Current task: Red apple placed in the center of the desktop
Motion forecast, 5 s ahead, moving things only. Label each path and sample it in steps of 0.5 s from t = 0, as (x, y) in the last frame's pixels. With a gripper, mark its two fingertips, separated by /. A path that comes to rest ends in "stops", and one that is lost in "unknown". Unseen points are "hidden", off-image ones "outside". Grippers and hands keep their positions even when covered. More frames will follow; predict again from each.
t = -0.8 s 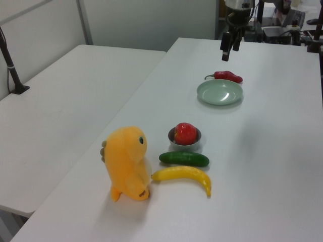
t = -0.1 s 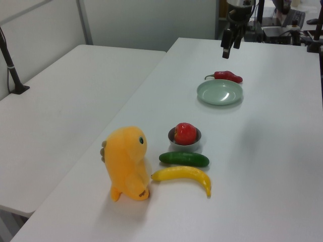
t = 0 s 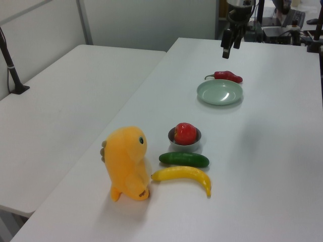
red apple: (185, 134) (185, 134) (185, 134) (185, 134) (185, 134) (185, 134) (184, 133) (181, 129) (187, 115) (210, 100) (218, 101)
gripper: (237, 49)/(226, 58) (235, 52)/(225, 62) (221, 67)/(214, 78) (205, 92)/(204, 105) (193, 111)/(192, 125) (187, 117)/(187, 132) (184, 123)/(185, 135) (182, 122)/(183, 134) (186, 103)/(186, 115) (212, 91)/(214, 101) (221, 94)/(223, 104)

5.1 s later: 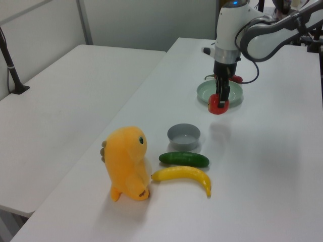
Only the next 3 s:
red apple: (218, 104) (218, 110) (218, 112) stops
gripper: (219, 96)/(221, 106) (218, 103)/(220, 113) (216, 101)/(218, 113) (216, 96)/(218, 109) (224, 72)/(221, 84) (233, 61)/(227, 72) (238, 61)/(233, 72)

